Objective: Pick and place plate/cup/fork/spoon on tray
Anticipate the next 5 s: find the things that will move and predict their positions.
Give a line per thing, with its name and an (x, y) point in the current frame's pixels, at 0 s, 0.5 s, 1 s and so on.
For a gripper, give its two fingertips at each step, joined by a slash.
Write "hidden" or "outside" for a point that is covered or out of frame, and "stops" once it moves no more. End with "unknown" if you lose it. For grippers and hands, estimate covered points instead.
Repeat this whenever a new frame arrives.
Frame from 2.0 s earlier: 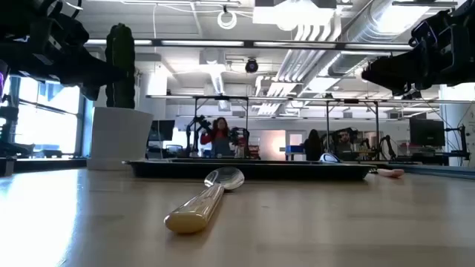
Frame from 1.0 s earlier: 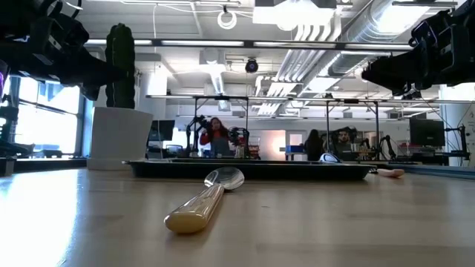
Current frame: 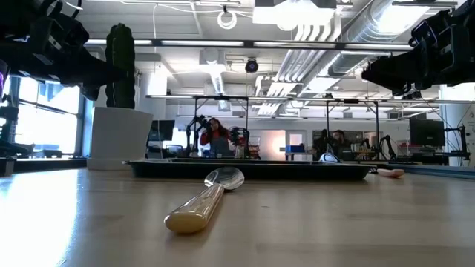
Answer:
robot's left gripper: (127, 74)/(127, 74) (127, 74)/(127, 74) (129, 75)/(129, 75) (131, 77)/(131, 77) (132, 72)/(132, 72) (131, 72)/(131, 72) (132, 77)/(132, 77) (131, 65)/(131, 65) (136, 84)/(136, 84) (142, 57)/(142, 57) (149, 64)/(147, 60)
robot's right gripper: (370, 68)/(362, 76) (371, 68)/(362, 76) (371, 68)/(362, 76) (362, 73)/(360, 79) (362, 67)/(360, 79) (362, 56)/(363, 68) (373, 73)/(384, 80) (369, 89)/(380, 97) (349, 77)/(356, 84) (339, 101)/(347, 110) (284, 76)/(292, 81)

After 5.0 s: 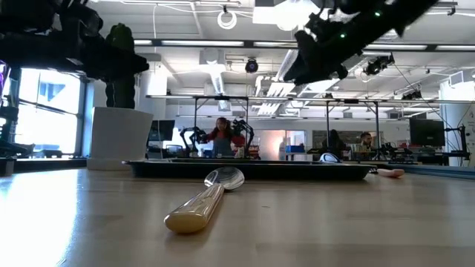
robot's left gripper: (149, 65)/(147, 61) (165, 51)/(161, 42) (228, 68)/(233, 61) (215, 119)/(217, 111) (50, 57)/(29, 41) (8, 66)/outside (0, 88)/outside (48, 41)/(36, 35) outside (326, 63)/(338, 44) (394, 90)/(415, 65)
robot's right gripper: (284, 80)/(294, 84) (307, 92)/(318, 91) (374, 131)/(389, 126) (378, 144)/(395, 142) (354, 134)/(370, 135) (349, 134)/(364, 136) (349, 135)/(364, 136) (346, 132)/(360, 133) (338, 81)/(349, 82) (399, 100)/(406, 98) outside

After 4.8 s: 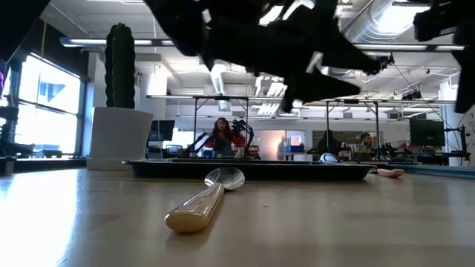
pink plate: hidden hidden hidden (459, 174) (459, 174) (459, 174) (457, 174) (456, 175) (438, 153) (422, 146) (417, 161)
robot's left gripper: (366, 86)/(383, 64) (418, 110)/(445, 85) (423, 127)/(453, 105) (408, 151)/(437, 134) (416, 139)/(447, 118) (404, 155)/(435, 136) (418, 181)/(454, 162) (431, 177)/(459, 163) (407, 181)/(409, 180) (412, 177)/(413, 177) (406, 146)/(407, 146)
robot's right gripper: (463, 112)/(466, 110) outside outside (445, 164)/(449, 159) (430, 110)/(438, 109) (429, 83)/(439, 83) (430, 83)/(440, 83) (430, 83)/(440, 82) (431, 84)/(440, 83) (432, 81)/(441, 80) (441, 73)/(452, 73)

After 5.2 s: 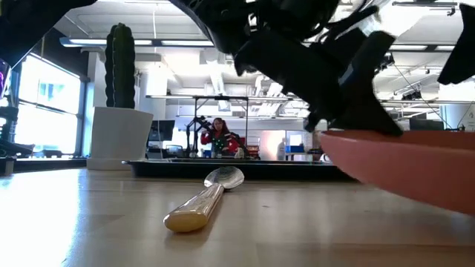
pink plate: (416, 168) (400, 167) (392, 180) (388, 190) (388, 175) (368, 162) (324, 157) (279, 152) (254, 152) (243, 155) (234, 158)
robot's left gripper: (396, 131)/(396, 130) (381, 141)/(381, 141) (367, 167)/(369, 167) (361, 171)/(367, 171) (370, 146)/(371, 146) (342, 85)/(342, 85) (280, 79)/(280, 79) (233, 128)/(233, 128) (222, 143)/(223, 143) (209, 152)/(210, 152) (199, 155)/(201, 156)
robot's right gripper: (444, 84)/(455, 83) (454, 98)/(467, 95) (457, 99)/(471, 96) (458, 99)/(471, 96) (458, 99)/(472, 97) (449, 95)/(463, 94) (438, 98)/(452, 97) (405, 95)/(421, 94) (404, 104)/(420, 102) (397, 102)/(413, 101) (397, 103)/(413, 102)

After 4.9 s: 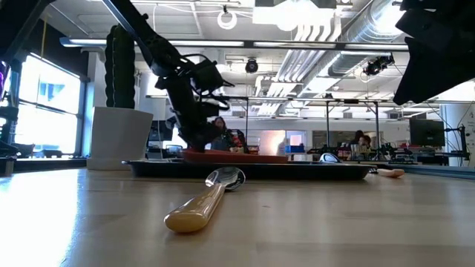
robot's left gripper: (200, 155)/(201, 155) (196, 155)/(199, 157) (199, 115)/(203, 118) (186, 93)/(184, 93) (114, 94)/(102, 91) (56, 107)/(41, 105) (47, 122)/(32, 121) (55, 121)/(42, 119) (60, 120)/(46, 119) (60, 122)/(38, 119) (34, 122)/(13, 120)
robot's right gripper: (398, 103)/(414, 102) (380, 95)/(394, 96) (354, 85)/(369, 89) (354, 84)/(369, 87) (352, 82)/(367, 86) (349, 83)/(365, 87) (342, 86)/(358, 90) (337, 86)/(353, 90) stops

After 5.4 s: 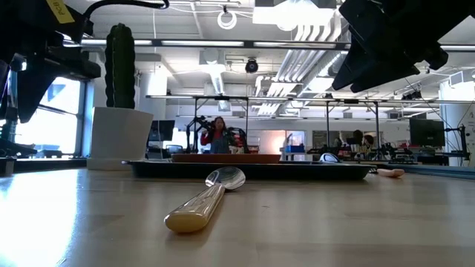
purple translucent cup: hidden hidden hidden hidden hidden (1, 98) (87, 95) (179, 90) (250, 83) (280, 96) (292, 108)
robot's left gripper: (24, 121)/(3, 118) (9, 121)/outside (12, 113)/outside (51, 50)/(33, 43) (21, 65)/outside (14, 98)/outside (100, 95)/(99, 95) (197, 69)/(196, 69) (244, 70)/(244, 70) (272, 83)/(273, 82) (287, 102)/(287, 102)
robot's right gripper: (335, 88)/(351, 91) (333, 89)/(350, 92) (333, 89)/(350, 93) (331, 90)/(348, 94) (332, 93)/(349, 95) (332, 93)/(349, 95) (336, 95)/(352, 96) (355, 95)/(370, 96) (370, 90)/(386, 93) stops

